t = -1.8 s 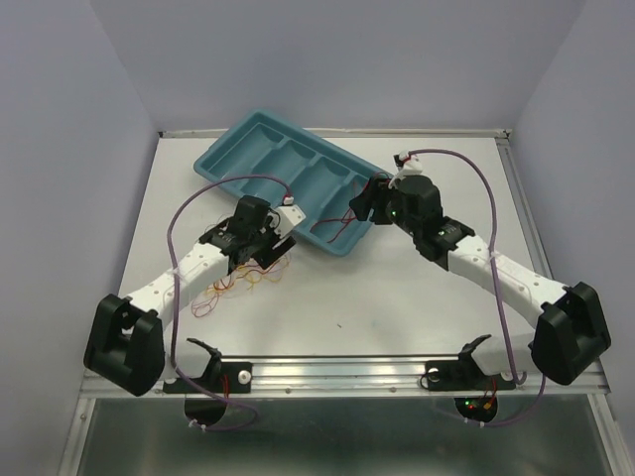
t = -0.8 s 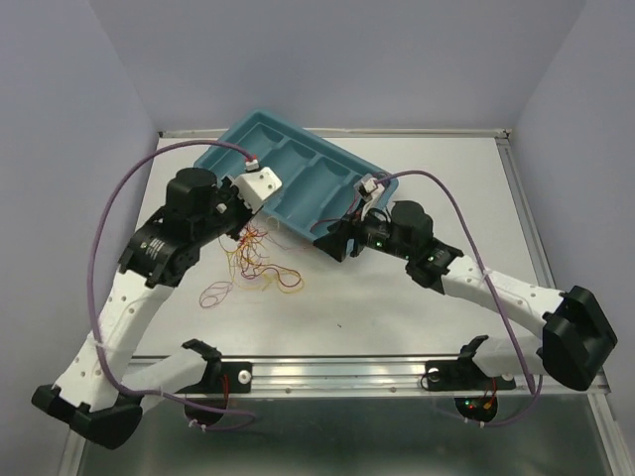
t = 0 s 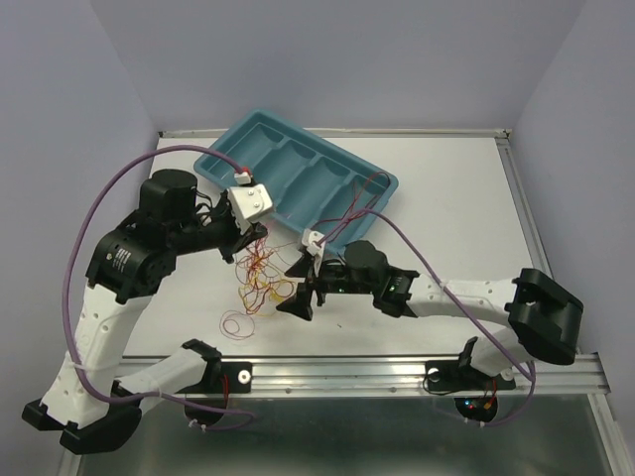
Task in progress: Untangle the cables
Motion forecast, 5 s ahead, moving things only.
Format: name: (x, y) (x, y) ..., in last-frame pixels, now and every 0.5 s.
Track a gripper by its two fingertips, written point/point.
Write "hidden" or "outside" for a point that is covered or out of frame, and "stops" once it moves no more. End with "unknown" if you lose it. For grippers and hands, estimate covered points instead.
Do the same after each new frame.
tangle of red-orange cables: (255, 281) (256, 284) (258, 287) (259, 293) stops
yellow cable: (261, 282) (262, 286) (263, 290) (263, 298) stops
thin pink cable: (269, 254) (271, 256) (273, 259) (313, 219) (339, 171) (340, 152) (336, 149) (301, 151) (295, 170) (304, 186) (307, 190)
robot's left gripper: (268, 232)/(268, 232) (266, 238)/(266, 238) (262, 235)/(262, 235) (237, 221)/(259, 245) (264, 219)/(283, 251) (294, 245)/(295, 247) (278, 160)/(278, 160) (279, 83)/(279, 83) (295, 107)/(295, 107) (303, 148)/(303, 148) (296, 156)/(296, 156)
robot's right gripper: (276, 308)/(283, 276) (279, 274)/(284, 264) (283, 269)/(283, 269) (327, 224)/(327, 224) (312, 186)/(312, 186) (312, 161)/(312, 161) (329, 153)/(329, 153) (318, 154)/(318, 154) (306, 164)/(306, 164) (316, 164)/(316, 164) (310, 182)/(315, 182)

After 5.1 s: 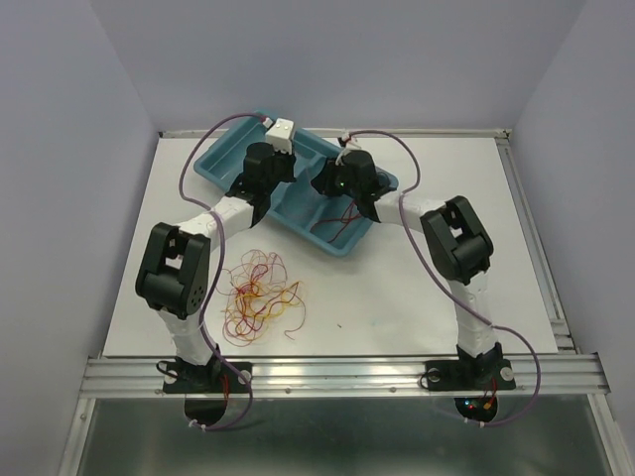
robot's left gripper: (295, 158)/(295, 158) (291, 164)/(291, 164) (306, 182)/(306, 182) (307, 185)/(307, 185) (303, 183)/(303, 183) (297, 168)/(297, 168) (278, 160)/(278, 160) (293, 173)/(293, 173) (302, 169)/(302, 169) (309, 191)/(310, 192) (297, 174)/(309, 181)
robot's right gripper: (311, 182)/(316, 182) (319, 149)/(344, 152) (378, 171)/(405, 175) (382, 190)/(408, 193) stops

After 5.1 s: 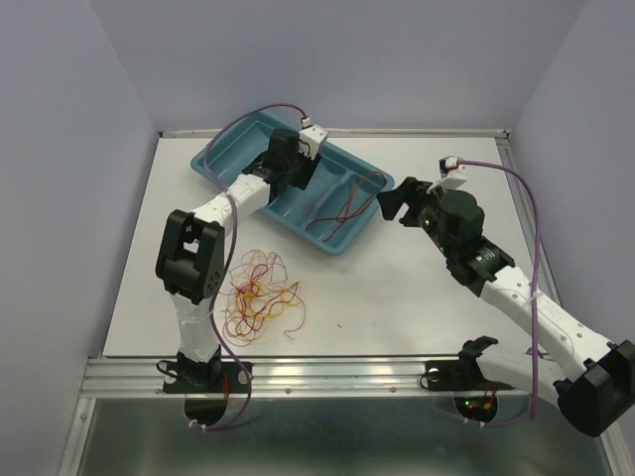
tangle of red-orange cables: (260, 297) (260, 297) (260, 297) (260, 297) (260, 297) (260, 297) (258, 300) (268, 295) (306, 281) (305, 302) (269, 302)
yellow cable: (262, 302) (262, 302) (262, 302) (262, 302) (262, 302) (262, 303) (260, 304) (273, 292) (324, 244) (329, 252) (257, 261)
robot's left gripper: (297, 168)/(309, 176) (277, 197)/(291, 213) (302, 274)/(305, 293) (309, 289)/(312, 302) (304, 282)/(309, 295) (300, 278)/(306, 294) (299, 293)/(301, 299) (308, 286)/(308, 286) (325, 195)/(325, 195) (337, 200)/(337, 200) (198, 145)/(198, 145)
robot's right gripper: (379, 193)/(404, 195) (378, 194)/(403, 196) (377, 194)/(403, 196) (378, 194)/(403, 196) (378, 194)/(403, 196) (378, 194)/(403, 196) (377, 194)/(402, 196) (372, 201)/(396, 200) (348, 240)/(360, 222) (327, 264)/(327, 262) (332, 247)/(332, 246)

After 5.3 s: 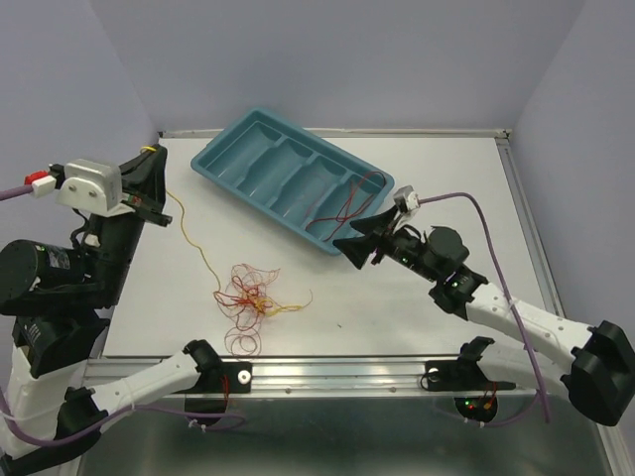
tangle of red-orange cables: (248, 302) (236, 302) (240, 302) (263, 303) (317, 301) (360, 296) (356, 296) (353, 298) (348, 300) (345, 302) (315, 291)
yellow cable: (213, 266) (219, 258) (224, 234) (204, 203) (230, 184) (307, 232) (342, 258) (347, 240) (347, 241) (347, 240) (275, 216)
robot's left gripper: (172, 143)/(172, 143) (231, 144)/(231, 144) (227, 128)/(227, 128) (99, 27)/(99, 27) (59, 31)/(59, 31) (260, 139)/(260, 139) (334, 251)/(334, 251) (329, 241)/(332, 261) (333, 234)/(337, 260) (348, 246)/(349, 248) (269, 174)/(269, 174)
robot's right gripper: (331, 244)/(346, 225) (260, 284)/(268, 253) (204, 280)/(214, 250) (259, 296)/(264, 288) (323, 267)/(325, 266) (372, 257)/(374, 257) (359, 254)/(361, 253) (358, 255)/(359, 254) (348, 263)/(350, 262) (345, 265)/(346, 264) (362, 256)/(362, 256)

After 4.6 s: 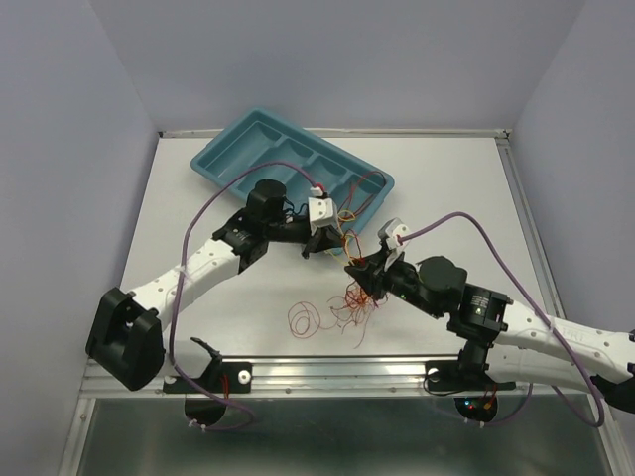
tangle of red-orange cables: (345, 302) (308, 288) (290, 297) stops
yellow cable: (346, 240) (258, 210) (206, 192) (262, 147) (267, 142) (251, 104) (260, 132) (271, 153) (275, 159) (276, 168) (274, 176)
robot's left gripper: (345, 241)/(345, 241) (228, 148)/(228, 148) (179, 92)/(179, 92) (234, 65)/(234, 65) (243, 62)/(243, 62) (230, 24)/(230, 24) (238, 50)/(238, 50) (258, 109)/(258, 109) (269, 122)/(269, 122) (284, 156)/(284, 156) (279, 169)/(279, 169)
robot's right gripper: (344, 266)/(348, 261) (358, 258)/(364, 254) (304, 297)/(323, 269) (298, 298)/(320, 274) (320, 274)/(345, 254) (324, 272)/(349, 252) (324, 273)/(349, 253) stops

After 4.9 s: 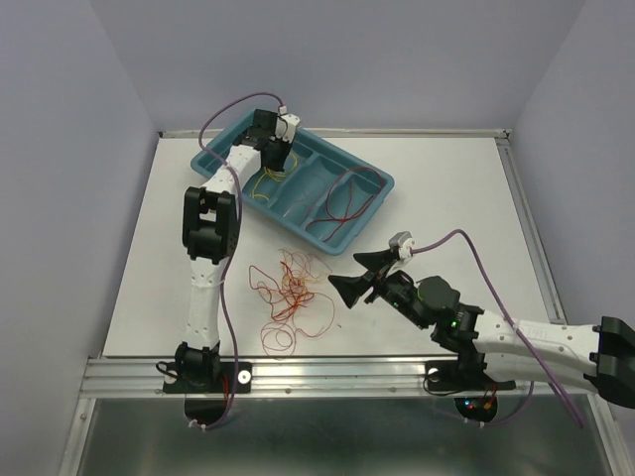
tangle of red-orange cables: (289, 297) (289, 297) (289, 297) (289, 297) (289, 297) (290, 297) (300, 298) (303, 279) (307, 275) (312, 292) (304, 284)
robot's left gripper: (281, 167)/(281, 167) (277, 176)/(277, 176) (271, 173)/(280, 178) (264, 152)/(275, 159) (267, 219)/(281, 236) (280, 236)/(291, 256) (282, 234)/(292, 256) (281, 236)/(293, 263) (270, 229)/(288, 259) (291, 240)/(302, 269) (296, 252)/(303, 284)
robot's right gripper: (328, 274)/(352, 255) (329, 274)/(352, 255) (329, 274)/(353, 254) (329, 275)/(352, 255) (307, 284)/(330, 269) (317, 310)/(333, 300) (320, 276)/(320, 276) (318, 211)/(318, 211) (299, 228)/(299, 228) (288, 228)/(288, 228) (288, 226)/(288, 226)

